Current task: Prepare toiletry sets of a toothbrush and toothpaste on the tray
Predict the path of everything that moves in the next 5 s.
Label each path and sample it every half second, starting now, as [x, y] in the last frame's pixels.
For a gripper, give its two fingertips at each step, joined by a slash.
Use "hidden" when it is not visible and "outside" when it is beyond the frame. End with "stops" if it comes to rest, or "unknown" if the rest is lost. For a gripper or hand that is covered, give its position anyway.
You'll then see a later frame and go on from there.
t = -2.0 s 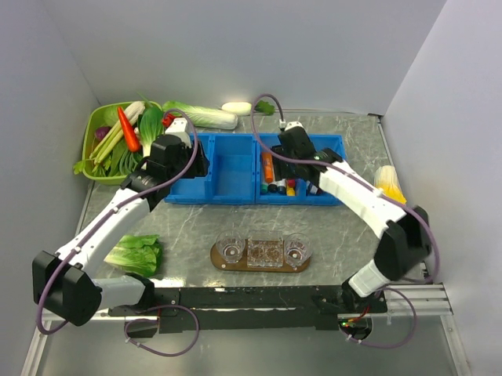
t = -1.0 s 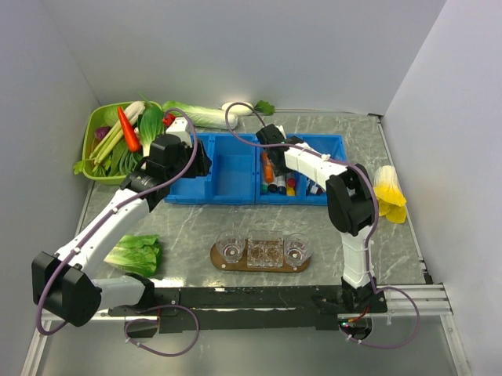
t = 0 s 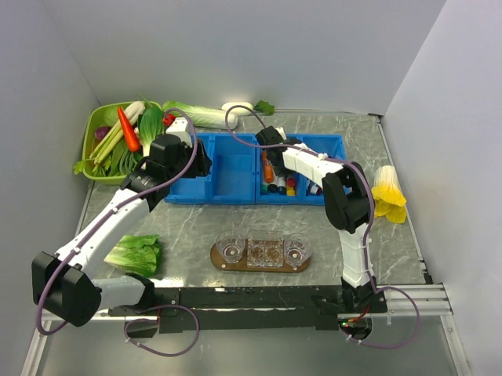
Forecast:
white toothpaste tube with red cap: [289, 168] [289, 162] [284, 156] [270, 155] [265, 168] [266, 175] [267, 181] [265, 200] [261, 213] stops
robot's left gripper: [195, 162]/[211, 162] [196, 162]/[211, 162] [198, 160]/[214, 162] [230, 163]/[238, 169] [266, 173]/[268, 182] [278, 174]/[278, 180] [279, 178]/[280, 181] [270, 203]/[272, 206] [267, 216]/[267, 220] stops
robot's right gripper: [290, 173]/[292, 172] [289, 162]/[291, 161] [288, 165]/[291, 164] [277, 167]/[279, 166] [276, 185]/[277, 183] [278, 190]/[279, 187] [278, 193]/[283, 185] [287, 190]/[299, 176] [267, 199]/[275, 191] [261, 201]/[267, 195] [264, 199]/[266, 197]

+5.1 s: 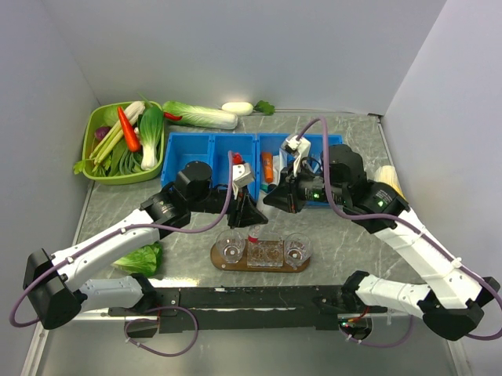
white toothpaste tube with red cap: [260, 214] [267, 208] [277, 207] [277, 226] [274, 226] [274, 227] [274, 227] [274, 228] [274, 229] [274, 230] [274, 233]
robot's left gripper: [267, 216]/[268, 220] [266, 209]/[270, 227] [233, 175]/[248, 195] [202, 157]/[227, 166] stops
robot's right gripper: [265, 198]/[266, 197] [271, 194]/[272, 193] [282, 195]/[282, 195] [279, 216]/[279, 216] [275, 215]/[275, 215] [274, 215]/[274, 215] [273, 215]/[273, 215] [273, 216]/[273, 216] [273, 216]/[273, 216] [273, 219]/[273, 219] [273, 221]/[273, 221]

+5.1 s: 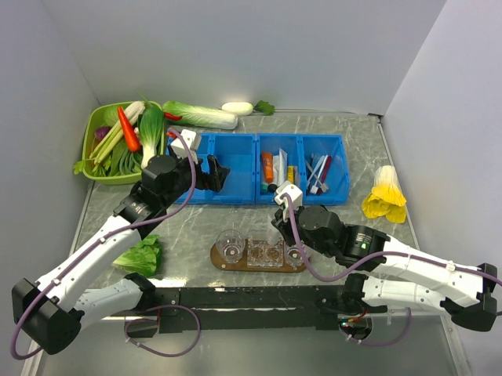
robot's left gripper: [203, 160]/[228, 169] [204, 161]/[229, 169] [205, 161]/[229, 170] [205, 161]/[230, 170] [205, 161]/[230, 170] [205, 161]/[230, 170] [205, 161]/[230, 170] [206, 162]/[230, 171] [205, 162]/[230, 171] [199, 161]/[225, 169] [193, 157]/[219, 165]
robot's right gripper: [273, 221]/[273, 221] [271, 222]/[271, 222] [270, 224]/[270, 224] [268, 225]/[268, 225] [268, 226]/[268, 226] [267, 226]/[267, 226] [266, 227]/[268, 225] [261, 231]/[273, 219] [262, 225]/[277, 212] [284, 183]/[299, 178] [279, 176]/[290, 173]

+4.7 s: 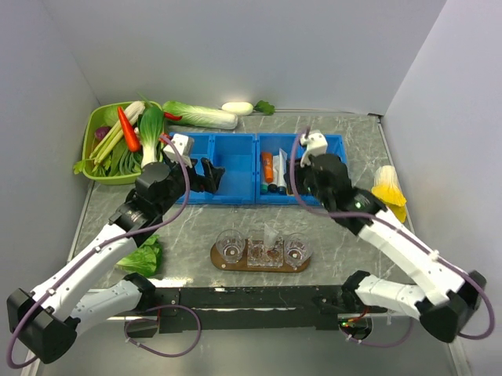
robot's right gripper: [285, 176]/[300, 171] [275, 172]/[284, 170] [275, 175]/[282, 174] [280, 178]/[287, 176] [278, 180]/[286, 178] [280, 179]/[285, 179] [281, 179]/[285, 178] [283, 168]/[285, 167] [283, 175]/[284, 175] [281, 179]/[285, 178] [278, 181]/[285, 180]

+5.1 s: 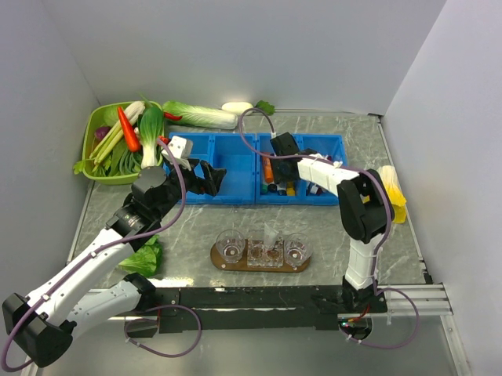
white toothpaste tube with dark blue cap: [281, 173] [281, 173] [281, 173] [283, 165] [284, 151] [273, 153] [272, 167] [272, 171] [268, 175] [259, 184] [255, 195]
robot's left gripper: [199, 160]/[225, 169] [199, 160]/[225, 169] [199, 160]/[225, 169] [200, 160]/[225, 169] [212, 155]/[236, 161] [238, 146]/[258, 147] [260, 145]/[279, 146] [267, 147]/[272, 147] [269, 151]/[269, 151] [260, 163]/[260, 163] [262, 179]/[262, 179]
robot's right gripper: [278, 181]/[285, 180] [278, 181]/[288, 180] [282, 181]/[283, 181] [285, 171]/[286, 171] [283, 161]/[284, 161] [276, 166]/[277, 165] [274, 179]/[275, 179] [274, 183]/[275, 182] [265, 188]/[284, 177] [270, 201]/[289, 181] [249, 217]/[261, 200]

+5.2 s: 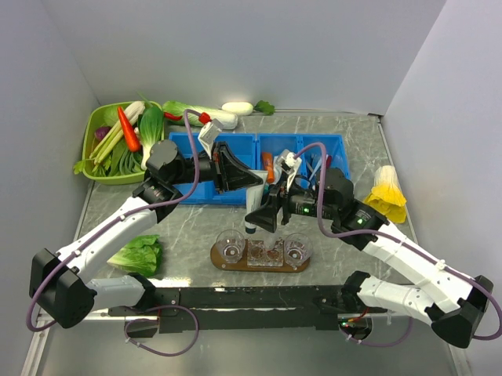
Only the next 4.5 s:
white toothpaste tube with dark blue cap: [254, 200] [254, 200] [254, 200] [254, 200] [253, 201] [252, 202] [249, 212] [247, 219] [246, 222] [245, 225]
robot's left gripper: [262, 179]/[262, 179] [262, 179]/[262, 179] [262, 179]/[262, 179] [262, 181]/[262, 181] [261, 180]/[261, 180] [261, 181]/[261, 181] [259, 194]/[259, 194] [259, 205]/[259, 205] [259, 211]/[259, 211] [260, 212]/[260, 212]
robot's right gripper: [245, 217]/[255, 201] [245, 213]/[250, 205] [246, 211]/[249, 206] [243, 214]/[250, 204] [243, 214]/[246, 209] [246, 218]/[253, 207] [270, 207]/[277, 197] [261, 209]/[265, 203] [262, 207]/[266, 200] [256, 207]/[258, 203]

